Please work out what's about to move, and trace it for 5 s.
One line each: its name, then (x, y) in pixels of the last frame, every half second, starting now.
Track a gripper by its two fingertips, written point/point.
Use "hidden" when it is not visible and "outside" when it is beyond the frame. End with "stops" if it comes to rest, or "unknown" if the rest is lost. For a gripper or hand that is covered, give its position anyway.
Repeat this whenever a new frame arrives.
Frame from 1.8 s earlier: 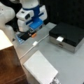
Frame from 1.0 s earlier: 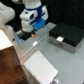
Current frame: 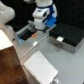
gripper: (45, 33)/(51, 26) (50, 34)/(56, 27) (52, 36)/(59, 28) (54, 40)/(60, 31) (55, 41)/(61, 32) (55, 45)/(61, 35) (57, 45)/(62, 35) (59, 45)/(63, 35) (59, 44)/(63, 35) (59, 44)/(63, 36) (61, 41)/(62, 39)

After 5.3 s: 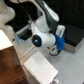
black hinged box lid: (68, 33) (68, 32) (68, 32) (69, 30) (70, 28) (71, 26) (72, 24) (73, 21) (75, 18) (76, 16) (76, 16)
gripper: (62, 39)/(62, 38) (62, 39)/(62, 38) (62, 37)/(63, 37) (64, 33)/(64, 32) (64, 30)/(64, 29) (64, 27)/(65, 26) (66, 21)/(66, 21) (68, 16)/(68, 16) (73, 7)/(73, 6) (74, 5)/(74, 4) (72, 8)/(73, 4)

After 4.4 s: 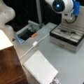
gripper: (74, 5)/(74, 4) (73, 7)/(73, 4) (71, 11)/(73, 1) (69, 11)/outside (64, 13)/(66, 1) (61, 16)/(63, 5) (56, 16)/(59, 5) (49, 16)/(54, 6) (43, 18)/(49, 10) (36, 21)/(42, 14) (33, 22)/(39, 16)

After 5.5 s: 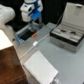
gripper: (32, 23)/(38, 18) (31, 25)/(35, 21) (32, 27)/(32, 27) (31, 30)/(31, 30) (34, 33)/(34, 33) (36, 35)/(36, 35) (37, 37)/(37, 37) (37, 39)/(37, 39) (37, 41)/(37, 41) (37, 42)/(37, 42) (39, 42)/(39, 42)

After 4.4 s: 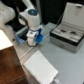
gripper: (37, 42)/(37, 42) (39, 42)/(39, 42) (38, 41)/(38, 41) (37, 38)/(37, 38) (37, 37)/(37, 37) (35, 35)/(35, 35) (33, 34)/(35, 32) (30, 36)/(36, 30) (29, 32)/(36, 27) (32, 33)/(40, 28) (38, 35)/(46, 29)

